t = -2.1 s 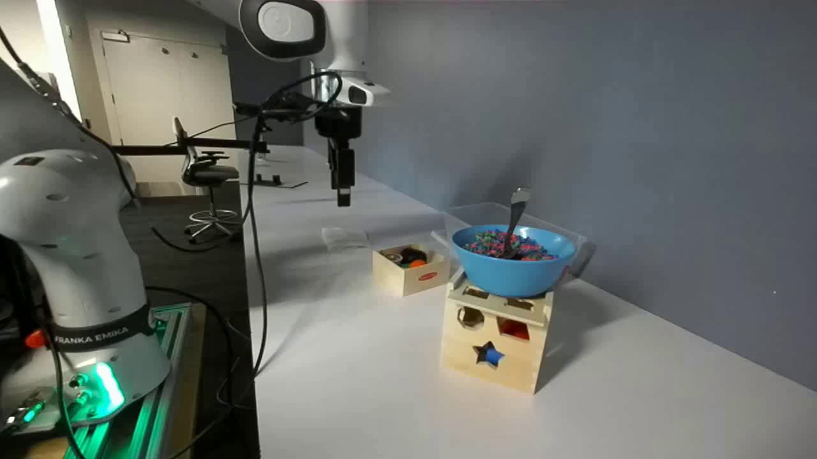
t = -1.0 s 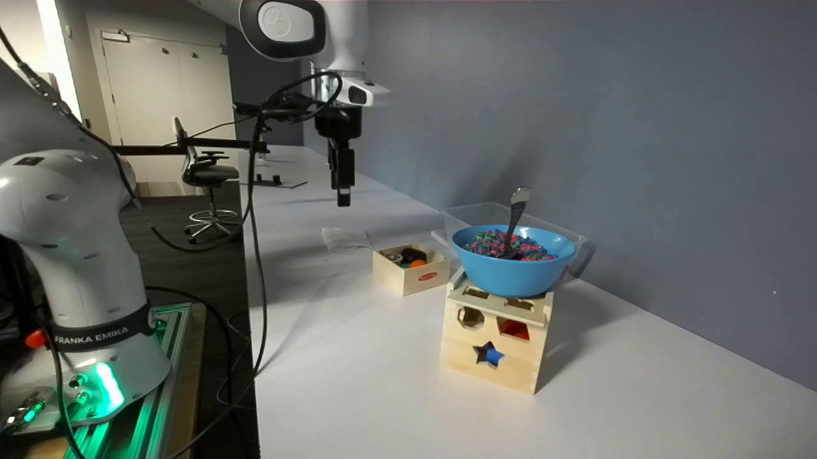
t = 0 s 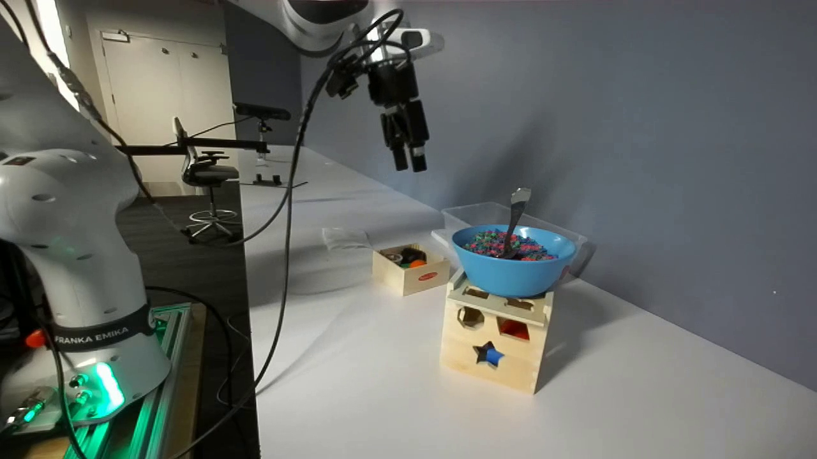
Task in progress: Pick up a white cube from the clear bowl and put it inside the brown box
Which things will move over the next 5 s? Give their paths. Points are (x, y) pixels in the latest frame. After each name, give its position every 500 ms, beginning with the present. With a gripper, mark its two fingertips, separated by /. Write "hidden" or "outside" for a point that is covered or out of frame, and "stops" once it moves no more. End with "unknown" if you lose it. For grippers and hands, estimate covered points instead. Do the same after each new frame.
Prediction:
gripper: (419, 171)/(403, 171) (455, 151)/(438, 153) (467, 151)/(449, 153) (543, 173)/(510, 172) (551, 159)/(515, 160) (534, 168)/(500, 167) (486, 203)/(463, 193) (497, 205)/(478, 193) (504, 221)/(486, 208) (512, 227)/(494, 214) (509, 234)/(490, 223)

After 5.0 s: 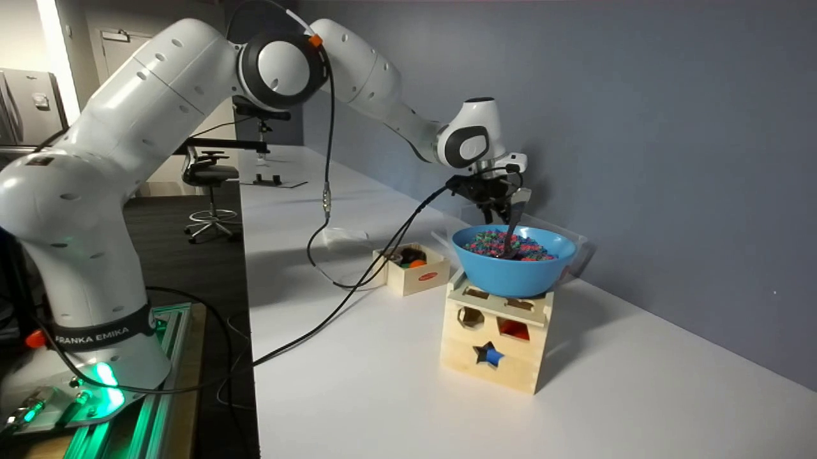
small white wooden cube: hidden hidden hidden hidden hidden (490, 218) (488, 215) (480, 213) (448, 225) (406, 242) (403, 241)
gripper: (509, 234)/(490, 223) (514, 238)/(495, 228) (516, 246)/(500, 235) (508, 248)/(496, 239) (512, 238)/(501, 230) (506, 227)/(495, 221) (510, 218)/(500, 210) (500, 219)/(487, 213) (475, 229)/(462, 222) (417, 249)/(407, 238) (424, 243)/(412, 234)

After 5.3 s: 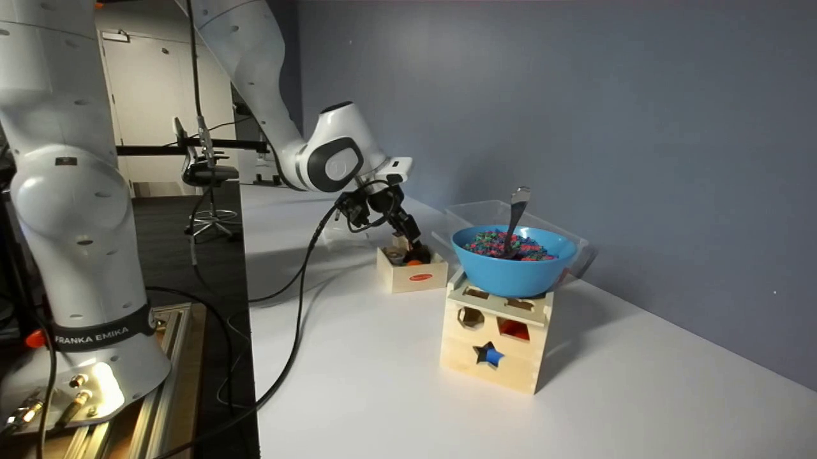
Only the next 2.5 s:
gripper: (418, 247)/(406, 238) (430, 253)/(420, 243) (428, 260)/(417, 249) (425, 261)/(411, 251) (422, 257)/(406, 249) (421, 247)/(402, 244)

